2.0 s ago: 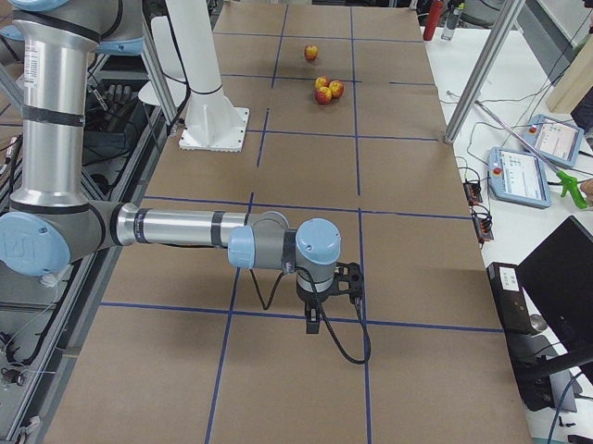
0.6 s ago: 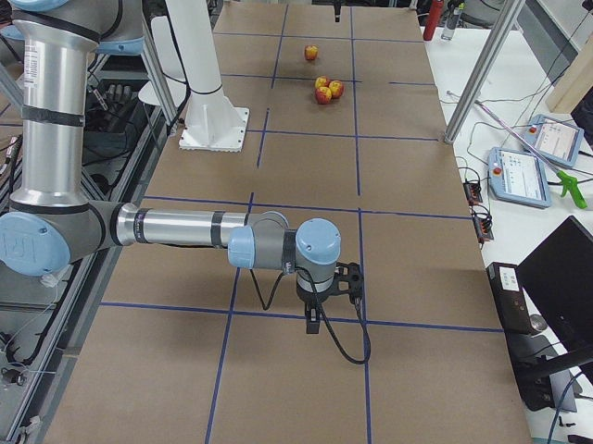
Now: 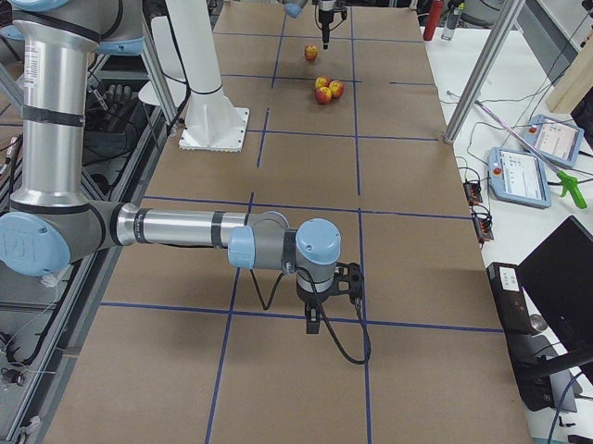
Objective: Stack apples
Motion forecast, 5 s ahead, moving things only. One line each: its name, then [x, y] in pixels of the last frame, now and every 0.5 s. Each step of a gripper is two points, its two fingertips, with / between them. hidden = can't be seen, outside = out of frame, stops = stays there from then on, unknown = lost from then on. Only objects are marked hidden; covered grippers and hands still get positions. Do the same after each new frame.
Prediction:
red-yellow apple: [311, 53] [311, 53] [311, 53] [311, 52] [312, 49] [318, 52] [325, 59] [325, 67] [324, 75] stops
robot's left gripper: [326, 46]/[327, 53] [320, 49]/[320, 57] [316, 49]/[316, 58] [312, 54]/[311, 62] [311, 55]/[310, 61] [315, 52]/[316, 57] [324, 65]/[328, 71] [327, 72]/[331, 79] [322, 78]/[326, 86] stops

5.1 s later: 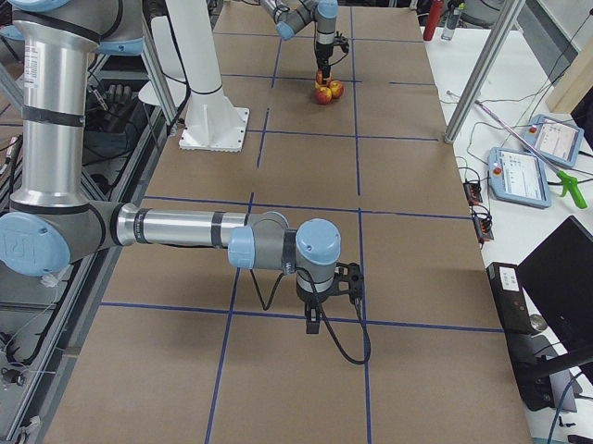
robot's left gripper: [321, 80]/[325, 88] [324, 80]/[327, 88] [323, 81]/[327, 89] [324, 78]/[328, 88] [333, 61]/[336, 69] [340, 36]/[339, 45] [343, 8]/[339, 16] outside/[329, 7] [327, 2]/[324, 8] outside/[333, 6] outside/[334, 3]

